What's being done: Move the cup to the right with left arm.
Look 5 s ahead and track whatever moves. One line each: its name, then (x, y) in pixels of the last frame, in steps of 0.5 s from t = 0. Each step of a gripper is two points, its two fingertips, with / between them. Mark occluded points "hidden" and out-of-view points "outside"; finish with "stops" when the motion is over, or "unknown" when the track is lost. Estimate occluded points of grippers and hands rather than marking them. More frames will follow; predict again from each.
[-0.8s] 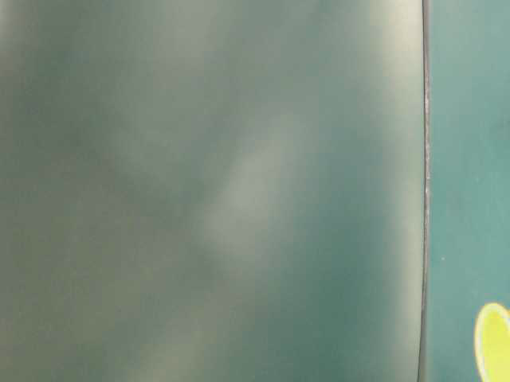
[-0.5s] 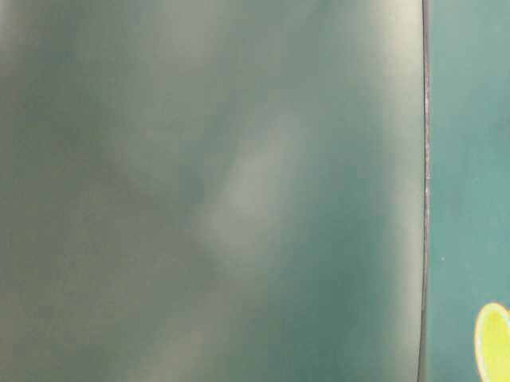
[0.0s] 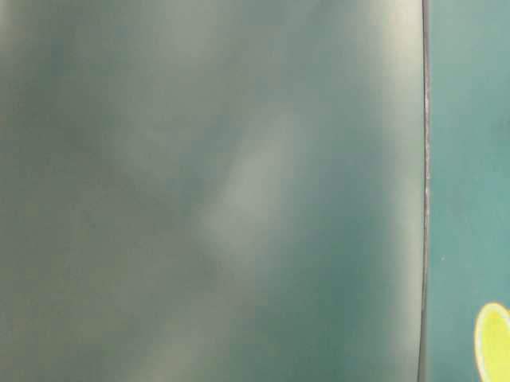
yellow cup: (498, 344) (498, 344) (498, 344) (498, 344) (498, 344) (499, 343) (483, 327) (462, 305) (439, 214) (430, 88) hidden
black robot gripper: outside outside outside outside outside (508, 361)/(499, 348) (500, 336)/(476, 329) (489, 304)/(447, 305) (464, 202)/(422, 217) (448, 73)/(412, 97) outside

